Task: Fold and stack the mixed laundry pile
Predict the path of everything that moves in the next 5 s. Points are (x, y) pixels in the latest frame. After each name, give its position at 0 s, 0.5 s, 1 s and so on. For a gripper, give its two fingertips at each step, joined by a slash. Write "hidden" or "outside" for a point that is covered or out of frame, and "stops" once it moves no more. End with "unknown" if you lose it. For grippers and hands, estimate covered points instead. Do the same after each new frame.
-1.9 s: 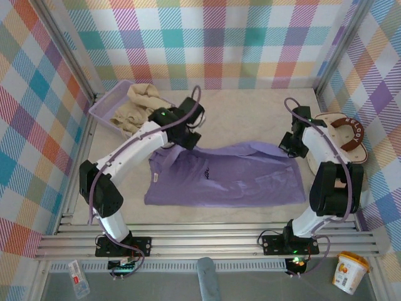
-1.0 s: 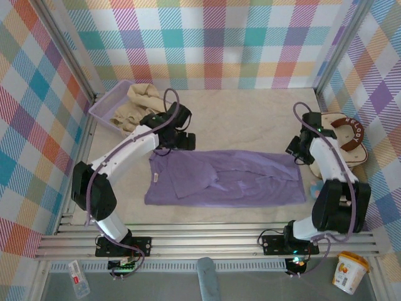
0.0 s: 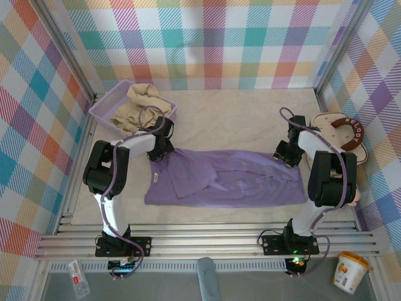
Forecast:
robot's left gripper: (155, 155)/(166, 149) (161, 148)/(161, 148) (152, 147)/(152, 147) (154, 152)/(162, 146) (168, 167)/(177, 163) (172, 191)/(181, 188) (176, 194)/(184, 192) (175, 192)/(175, 192) (169, 192)/(172, 191) (168, 193)/(168, 193) (148, 195)/(162, 195)
robot's right gripper: (278, 158)/(286, 163) (280, 159)/(287, 163) (282, 163)/(289, 167) (282, 157)/(290, 161) (254, 163)/(264, 167) (253, 168)/(263, 172) stops

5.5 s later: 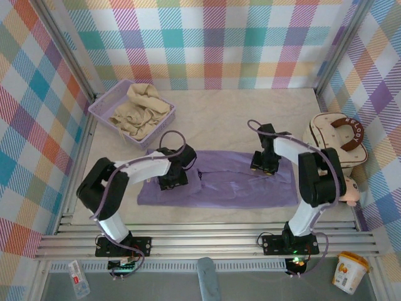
purple t-shirt: (217, 179) (228, 171) (239, 163) (236, 164) (236, 164) (223, 156) (216, 150) (216, 150) (216, 150) (216, 150) (211, 152)
robot's left gripper: (167, 185)/(179, 182) (182, 168)/(192, 168) (210, 134)/(222, 132) (198, 128)/(213, 123) (206, 155)/(220, 151) (209, 129)/(222, 123) (196, 135)/(211, 129) (196, 182)/(206, 182) (203, 194)/(211, 194) (205, 195)/(206, 195) (194, 193)/(194, 193)
robot's right gripper: (255, 169)/(266, 172) (265, 168)/(275, 171) (249, 182)/(259, 186) (249, 148)/(259, 152) (251, 158)/(260, 161) (242, 160)/(251, 166) (242, 143)/(250, 148) (237, 138)/(245, 142) (240, 146)/(248, 150) stops

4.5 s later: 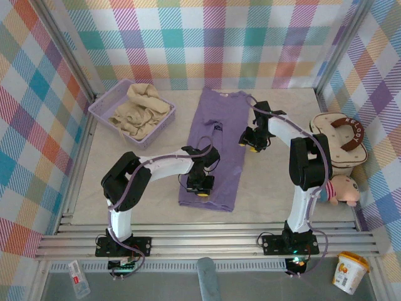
purple t-shirt: (216, 150) (211, 152) (207, 157) (207, 157) (207, 157) (206, 156) (214, 149) (214, 149) (215, 151) (219, 152) (219, 152)
robot's left gripper: (205, 195)/(206, 195) (194, 193)/(194, 193) (181, 197)/(195, 198) (199, 163)/(206, 163) (205, 151)/(212, 151) (211, 157)/(214, 157) (212, 143)/(224, 141) (193, 165)/(197, 164) (194, 183)/(196, 183) (190, 181)/(204, 179) (181, 205)/(192, 204)
robot's right gripper: (242, 145)/(250, 149) (241, 144)/(249, 148) (238, 146)/(246, 150) (233, 134)/(239, 137) (231, 135)/(236, 138) (232, 132)/(237, 135) (239, 120)/(246, 125) (231, 162)/(239, 165) (231, 192)/(239, 194) (234, 189)/(247, 193) (241, 206)/(253, 212)

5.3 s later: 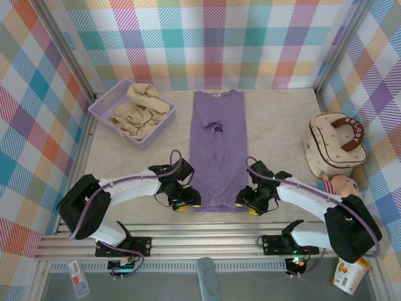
purple t-shirt: (219, 152) (219, 152) (219, 144) (219, 136) (219, 129) (219, 129) (219, 129) (218, 134) (216, 157) stops
robot's left gripper: (187, 208)/(198, 206) (193, 209)/(198, 208) (205, 195)/(205, 195) (199, 157)/(199, 157) (203, 128)/(203, 128) (185, 126)/(201, 117) (198, 154)/(200, 153) (193, 166)/(194, 166) (191, 188)/(194, 188) (234, 160)/(234, 160) (232, 167)/(232, 167)
robot's right gripper: (238, 205)/(249, 211) (240, 205)/(246, 209) (238, 197)/(238, 197) (240, 164)/(240, 164) (241, 126)/(242, 127) (236, 116)/(248, 125) (234, 148)/(239, 151) (238, 162)/(242, 165) (240, 179)/(253, 186) (249, 189)/(256, 194) (246, 188)/(253, 193)

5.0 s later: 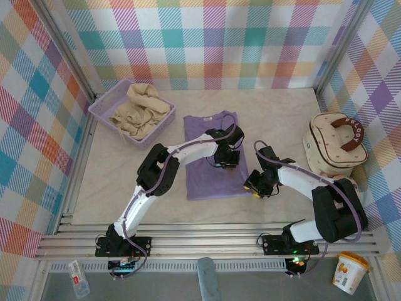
purple t-shirt: (216, 157) (216, 156) (214, 156) (212, 156) (212, 155) (214, 157) (215, 158) (215, 150) (216, 139) stops
robot's left gripper: (232, 167)/(232, 167) (232, 167)/(232, 167) (221, 165)/(231, 165) (184, 188)/(192, 187) (185, 197)/(191, 195) (190, 196)/(190, 196) (182, 204)/(182, 204) (191, 149)/(191, 149) (174, 116)/(192, 107) (180, 142)/(194, 135) (192, 155)/(192, 155)
robot's right gripper: (246, 188)/(253, 193) (246, 187)/(248, 188) (244, 181)/(245, 181) (243, 180)/(243, 181) (242, 182)/(242, 182) (243, 183)/(243, 183) (247, 201)/(248, 201) (242, 149)/(243, 149) (235, 97)/(250, 111) (231, 129)/(244, 137) (233, 153)/(241, 159)

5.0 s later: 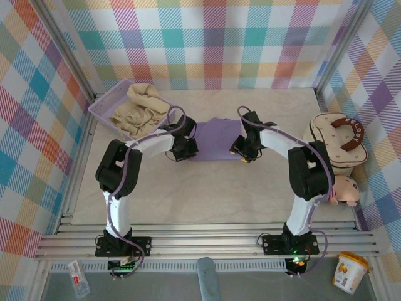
purple t-shirt: (216, 140) (214, 154) (214, 154) (214, 154) (211, 154) (208, 155) (208, 155) (208, 157) (208, 160) stops
robot's left gripper: (192, 156)/(192, 156) (228, 169)/(244, 168) (183, 166)/(195, 162) (188, 169)/(195, 167) (190, 164)/(192, 163) (182, 171)/(191, 168) (186, 170)/(186, 170) (186, 169)/(186, 169) (179, 181)/(191, 178) (193, 167)/(193, 167) (193, 142)/(196, 140)
robot's right gripper: (233, 153)/(241, 158) (232, 137)/(243, 143) (237, 151)/(249, 157) (231, 174)/(240, 179) (234, 176)/(242, 180) (233, 172)/(241, 176) (225, 173)/(232, 176) (230, 177)/(231, 177) (233, 174)/(241, 176) (229, 173)/(230, 173) (219, 152)/(225, 154)

